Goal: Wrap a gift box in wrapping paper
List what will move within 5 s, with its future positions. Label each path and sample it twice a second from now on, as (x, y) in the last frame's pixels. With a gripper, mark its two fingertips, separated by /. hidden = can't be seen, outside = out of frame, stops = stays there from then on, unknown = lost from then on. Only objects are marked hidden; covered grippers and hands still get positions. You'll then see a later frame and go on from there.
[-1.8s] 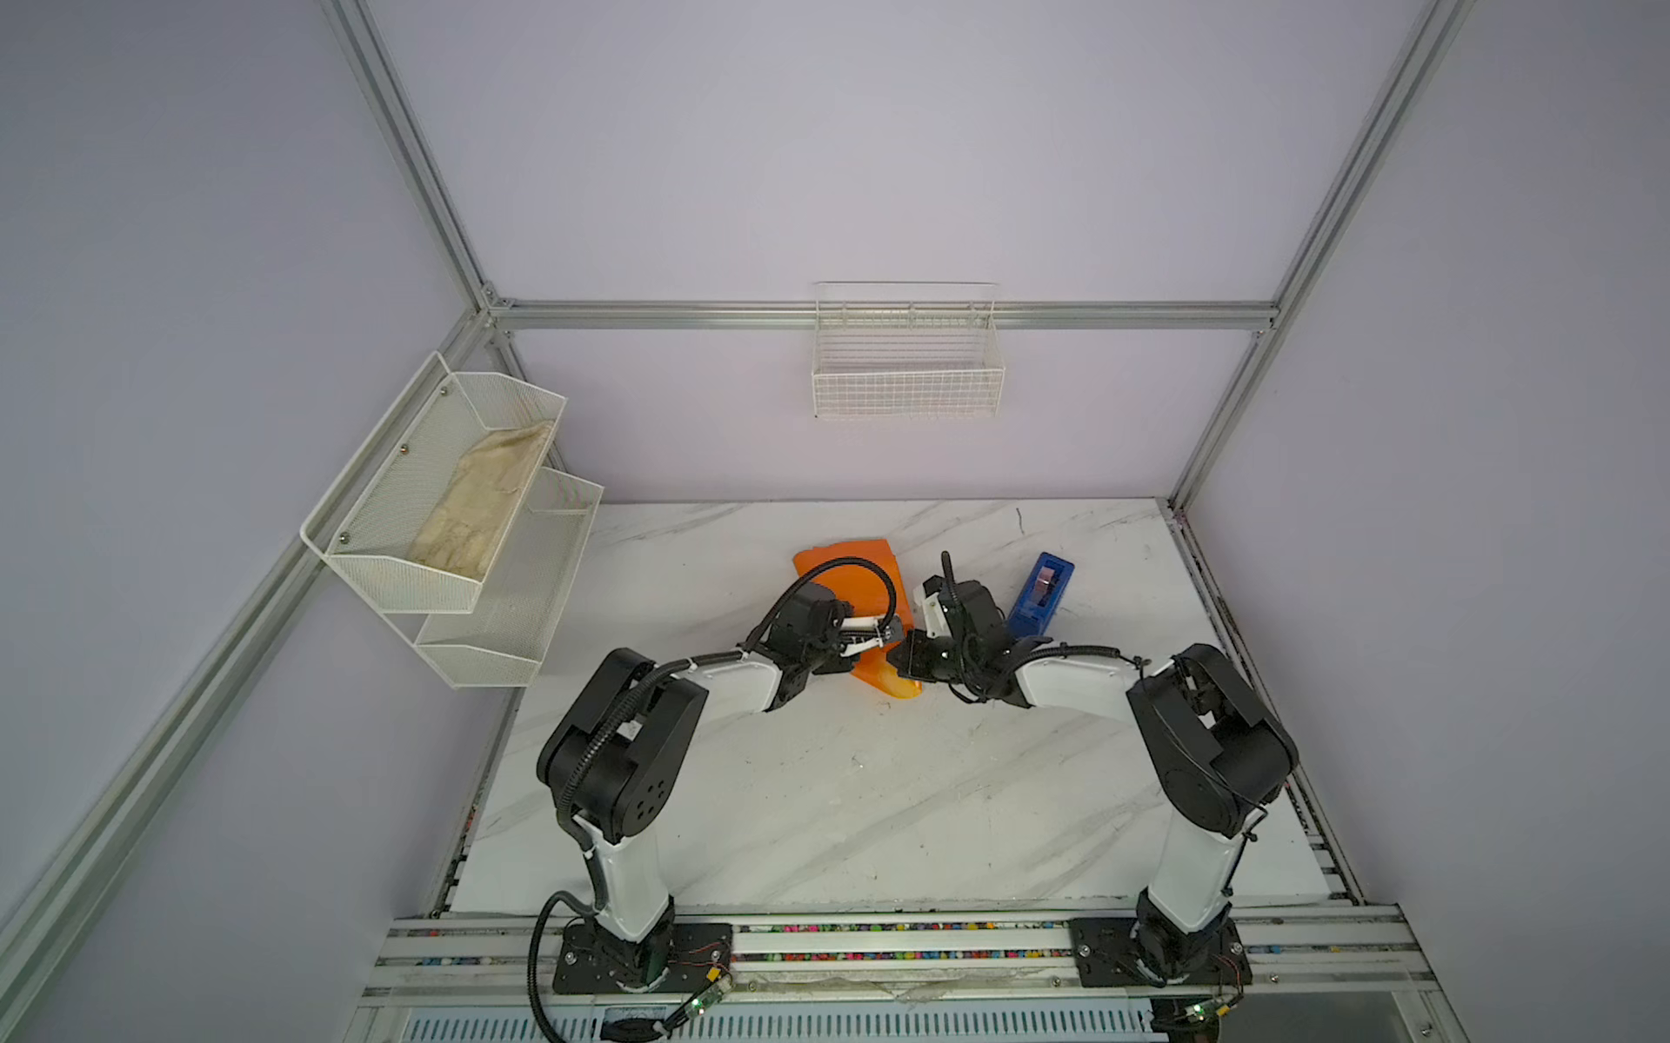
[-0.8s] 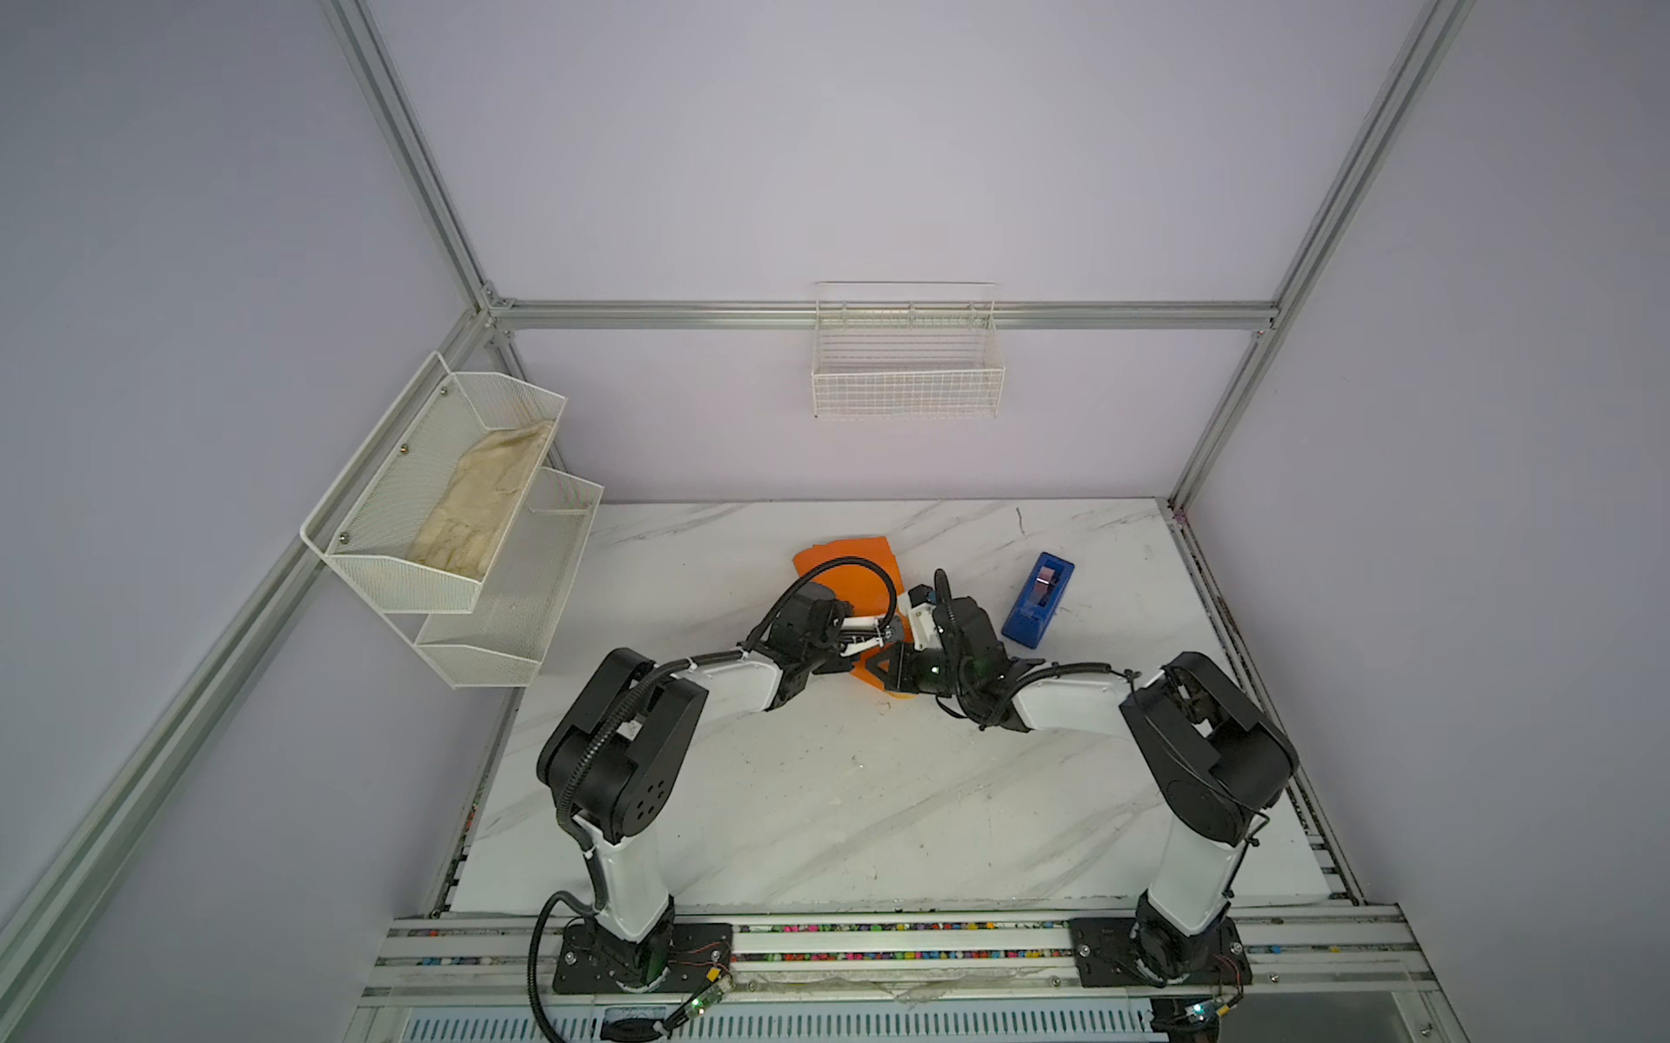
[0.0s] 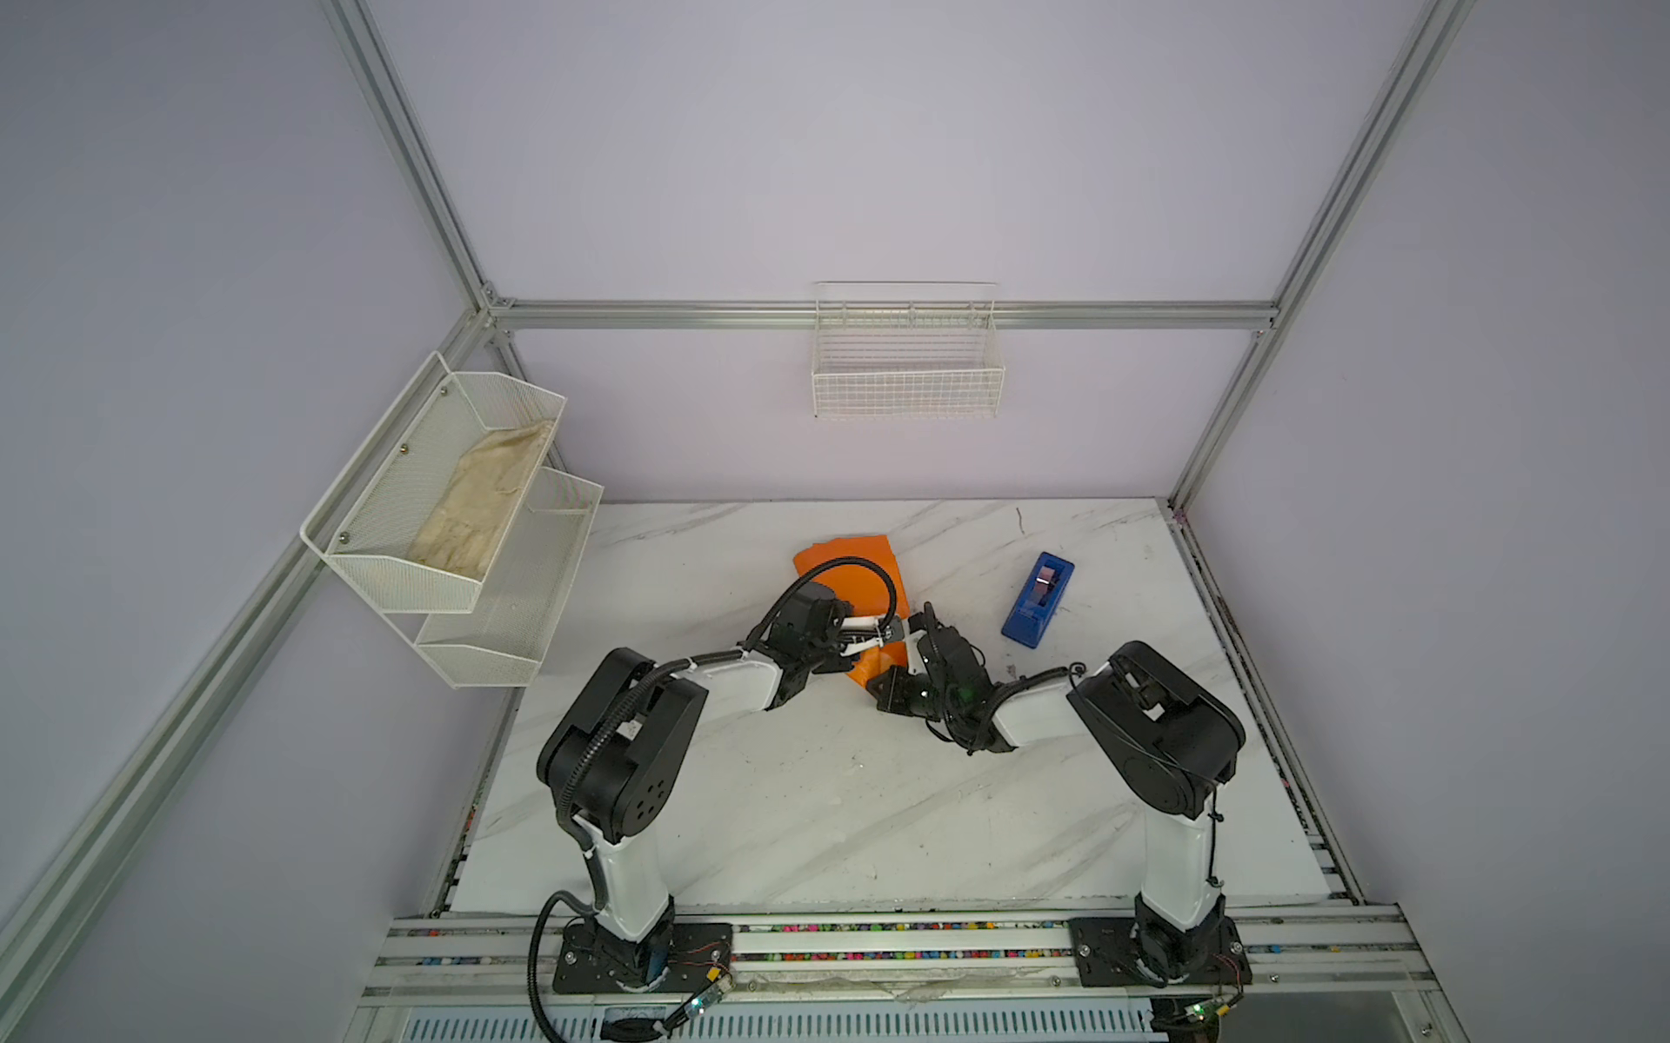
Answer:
robot's right gripper: (868, 687)/(868, 687) (882, 673)/(883, 674) (919, 648)/(932, 651) (915, 668)/(916, 668) (890, 655)/(890, 655) (901, 650)/(907, 652) (890, 681)/(891, 681) (910, 692)/(910, 692) (920, 654)/(931, 657) (913, 654)/(924, 658) (909, 657)/(916, 660)

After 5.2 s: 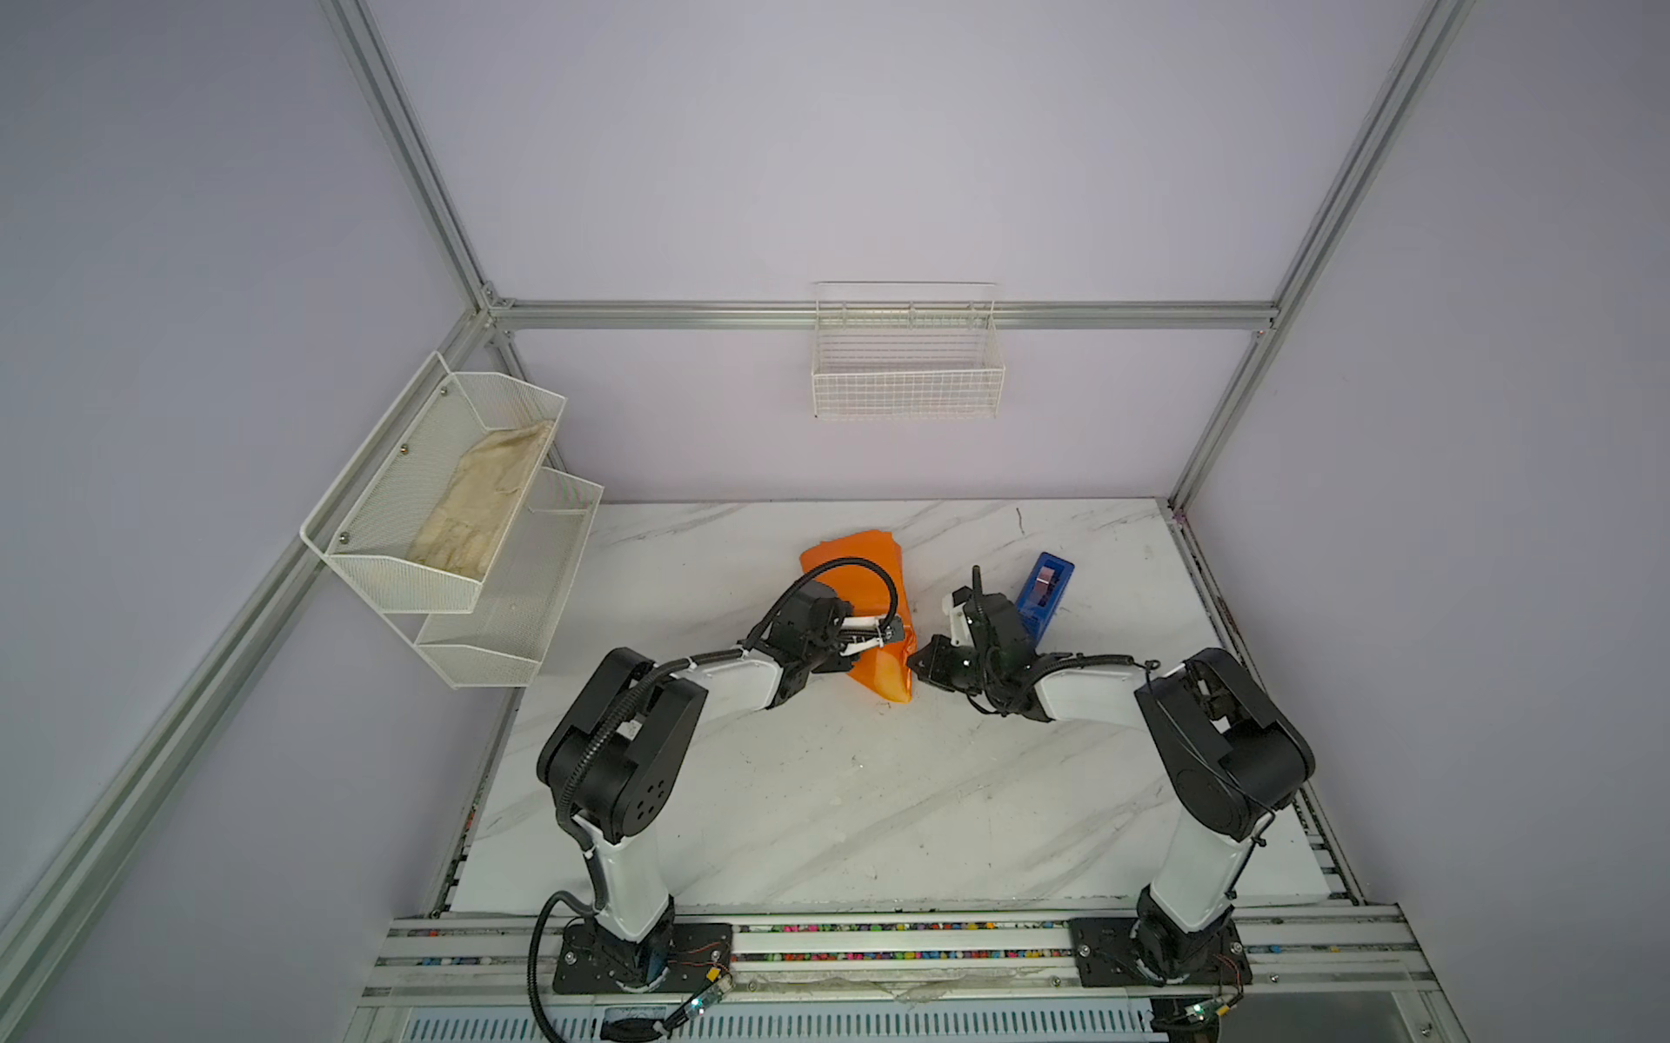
robot's left gripper: (850, 610)/(855, 635) (850, 610)/(855, 635) (850, 610)/(855, 635) (850, 610)/(855, 635) (850, 609)/(856, 639) (851, 608)/(863, 654) (850, 605)/(868, 652) (846, 601)/(865, 648) (846, 601)/(868, 648) (844, 601)/(866, 648) (836, 565)/(866, 608)
robot's right gripper: (908, 662)/(909, 662) (896, 654)/(897, 655) (883, 643)/(884, 644) stops

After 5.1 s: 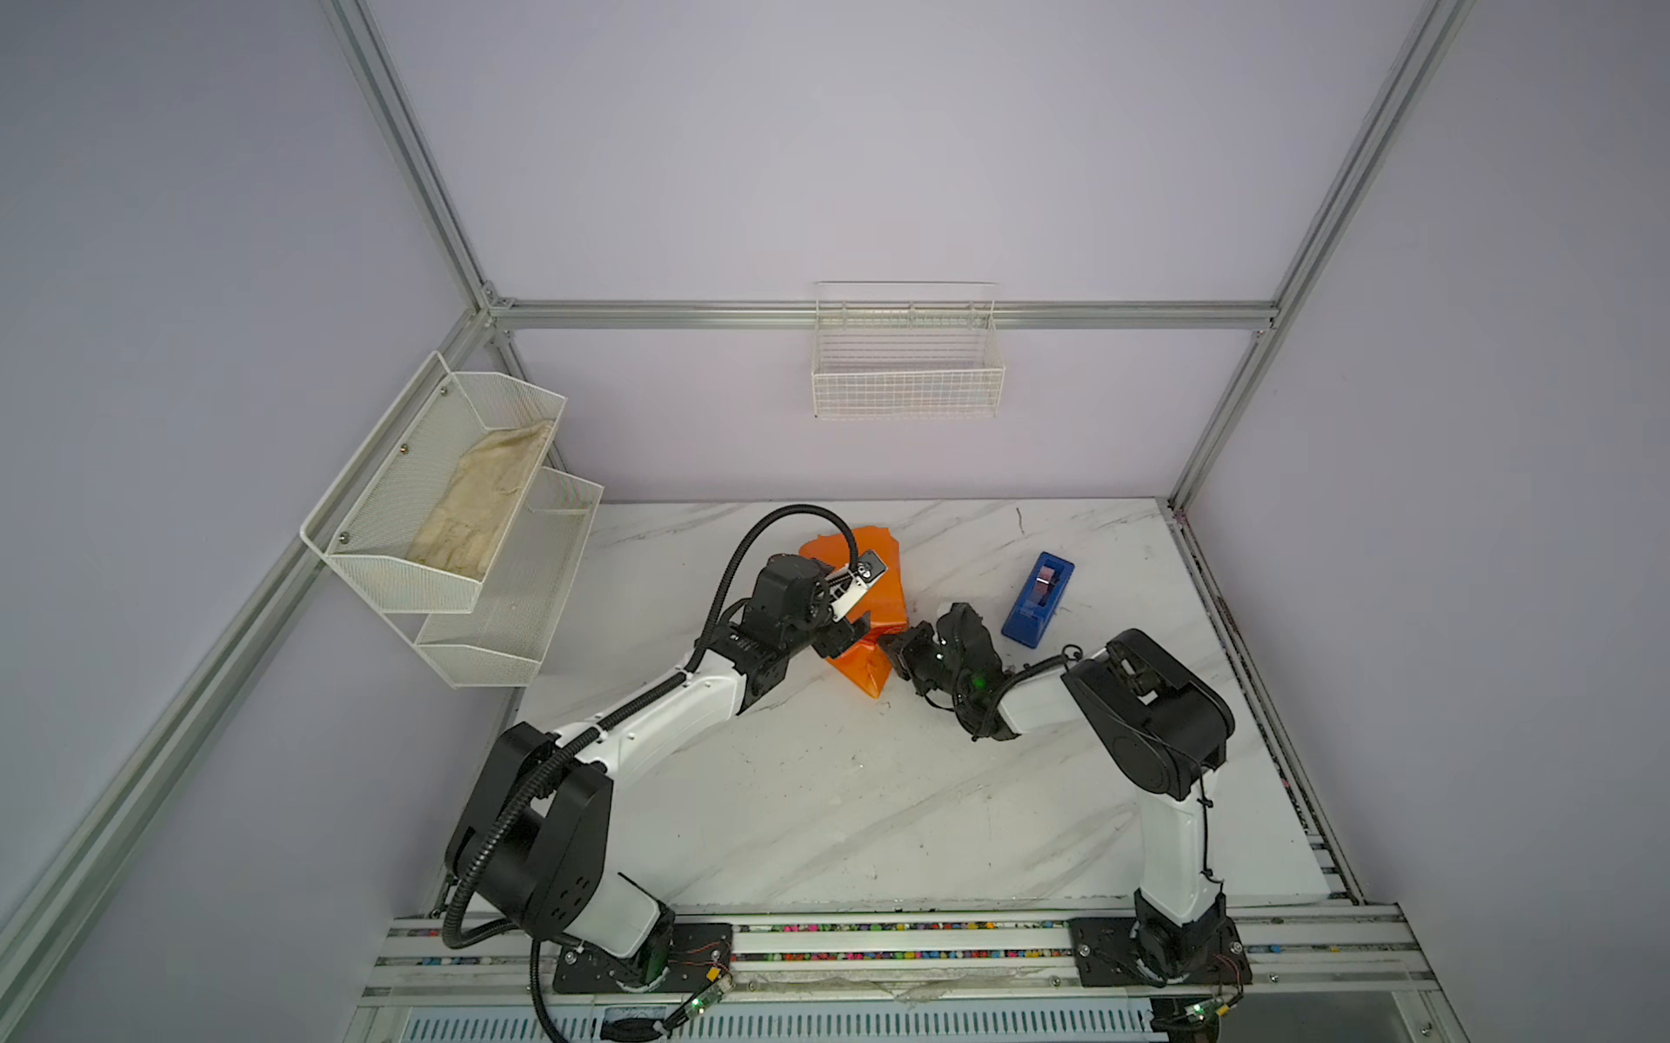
robot's left gripper: (834, 570)/(866, 609) (824, 644)/(856, 656) (845, 700)/(864, 689) (860, 687)/(866, 679) (861, 688)/(861, 688) (858, 692)/(859, 692) (856, 684)/(856, 684) (853, 669)/(854, 669) stops

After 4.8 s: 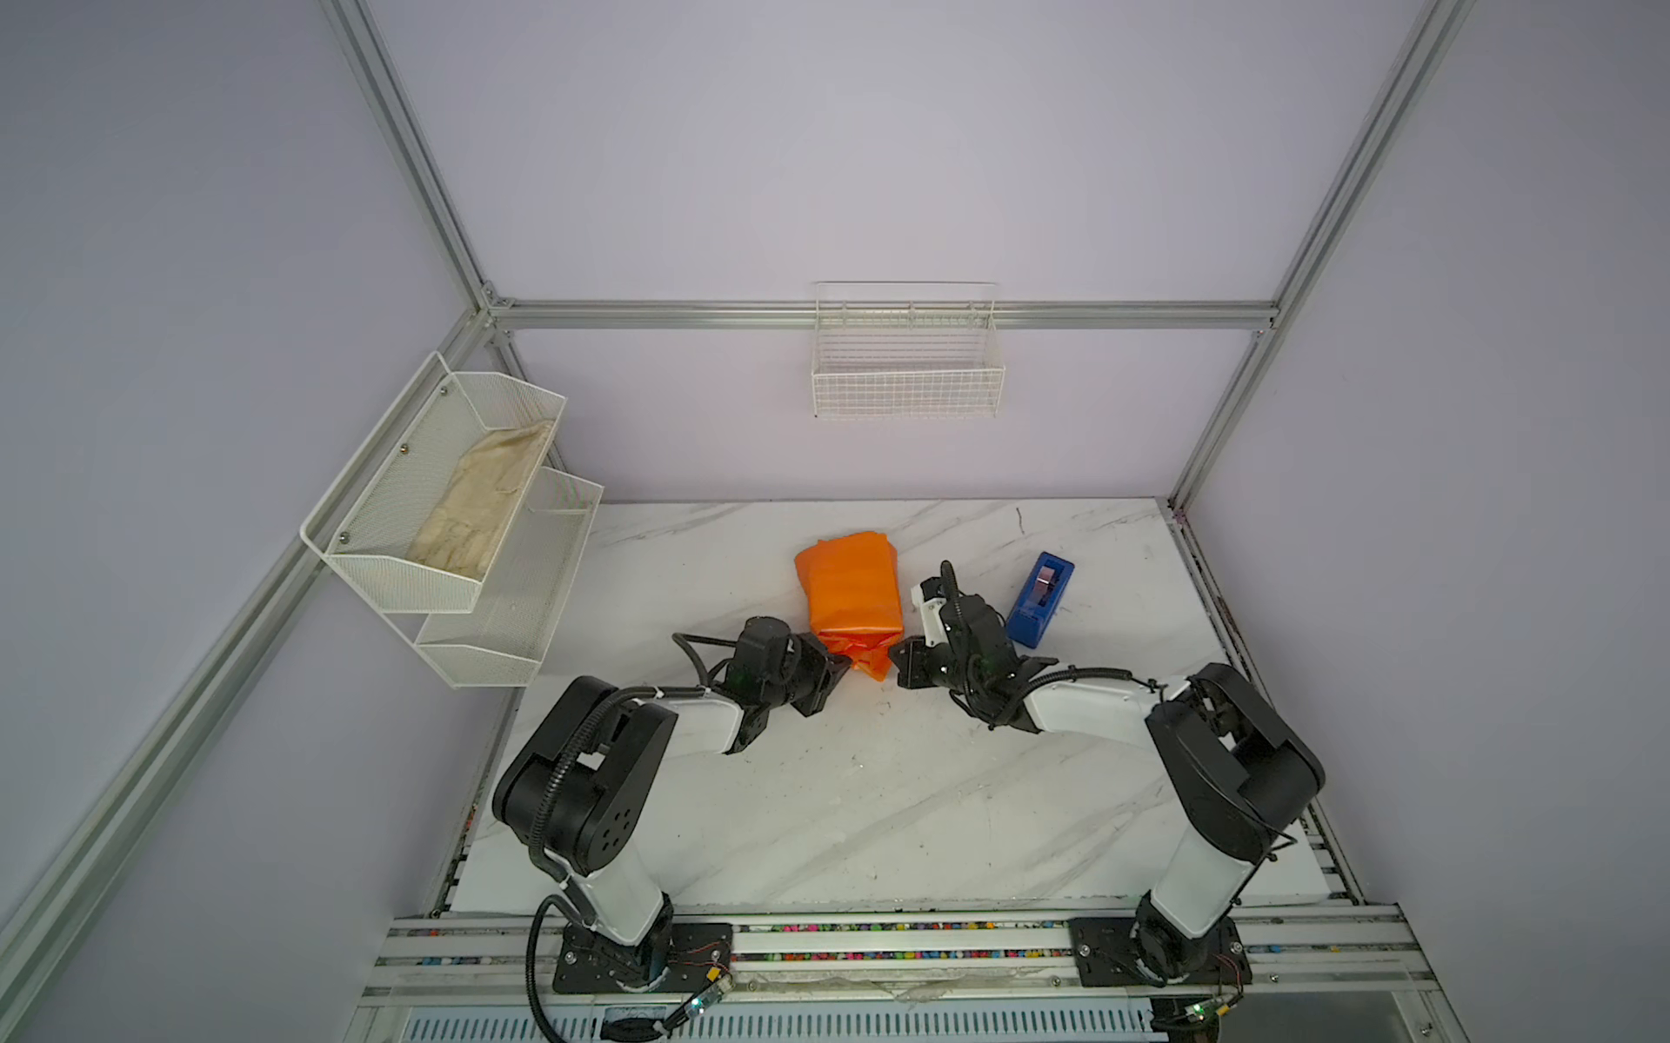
gift box in orange wrapping paper: (851, 595) (846, 595) (842, 595) (843, 595) (843, 596) (842, 599) (840, 604) (838, 608) (838, 608) (838, 610) (845, 628)
robot's left gripper: (849, 659)/(849, 659) (849, 660)/(849, 659) (848, 663)/(848, 663) (848, 664)/(848, 663) (848, 660)/(848, 660) (845, 668)/(845, 668) (838, 677)/(838, 676) (834, 679)/(834, 679) (833, 679)/(833, 679) (816, 676)/(821, 663) (822, 595)/(824, 594)
robot's right gripper: (889, 651)/(891, 651) (875, 656)/(876, 656) (861, 654)/(862, 654) (869, 642)/(870, 642) (866, 691)/(878, 680) (867, 700)/(881, 678) (861, 700)/(872, 678) (857, 697)/(867, 675) (853, 694)/(857, 683) (854, 693)/(854, 692) (860, 711)/(860, 710)

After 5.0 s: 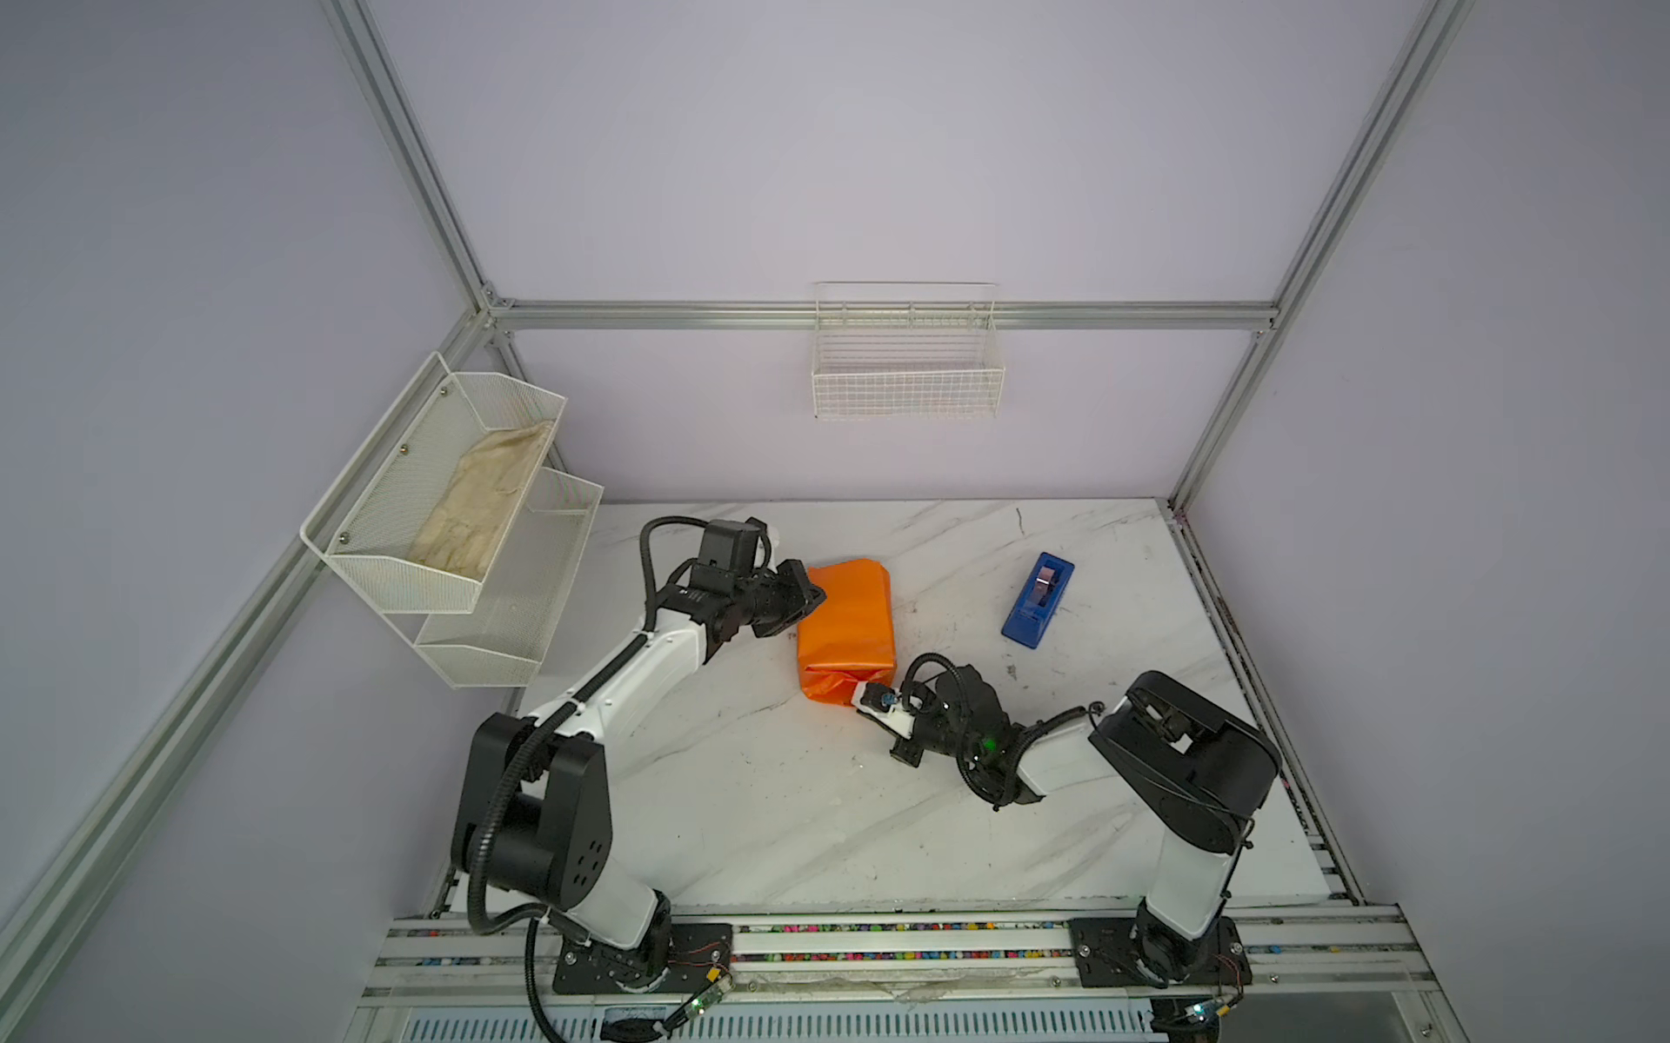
robot's left gripper: (822, 595)/(824, 594) (840, 638)/(840, 638) (838, 643)/(839, 643) (828, 640)/(835, 640) (804, 571)/(834, 594) (825, 614)/(843, 667) (827, 628)/(838, 681) (832, 647)/(839, 699) (830, 613)/(843, 666) (826, 634)/(836, 685) (830, 633)/(837, 679)
robot's right gripper: (860, 711)/(860, 710) (858, 700)/(859, 699) (853, 677)/(854, 676) (851, 671)/(852, 670) stops

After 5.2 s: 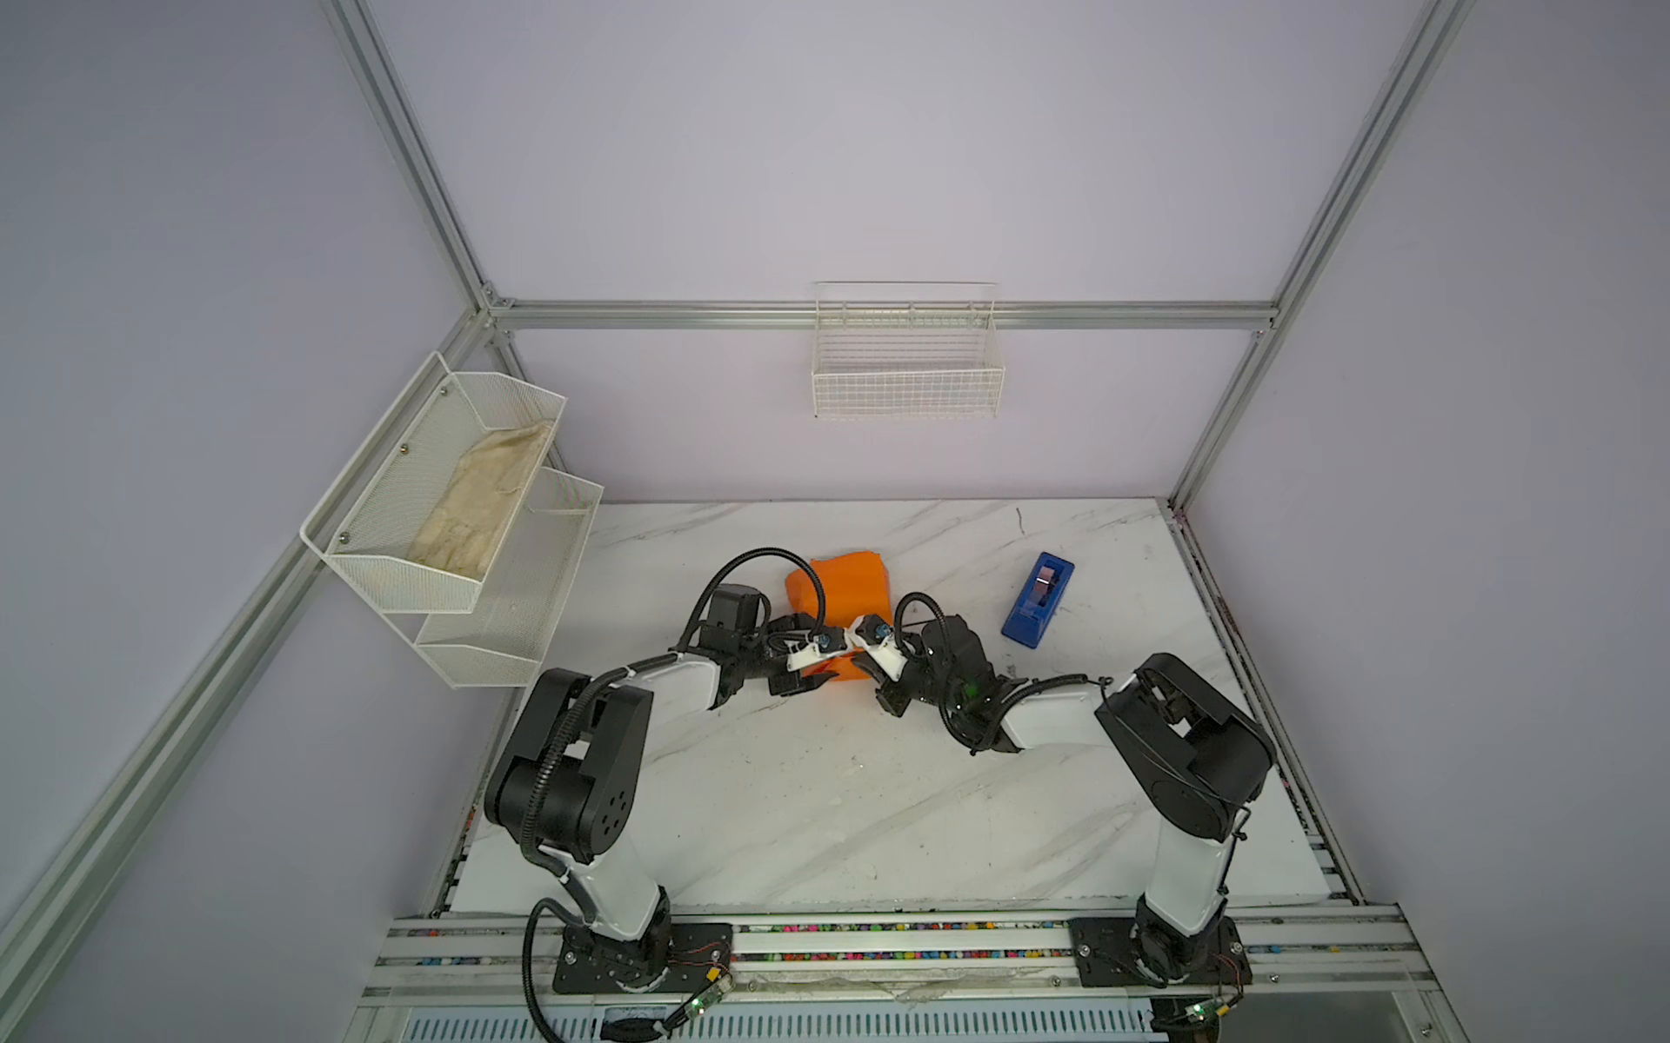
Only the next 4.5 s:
robot's right gripper: (852, 662)/(853, 661) (853, 661)/(853, 660) (861, 635)/(863, 633) (861, 669)/(861, 668) (970, 568)/(972, 568) (1039, 586)/(1044, 595) (1026, 597)/(1029, 604) (1030, 596)/(1030, 597) (1011, 614)/(1012, 615) (1019, 650)/(1020, 650)

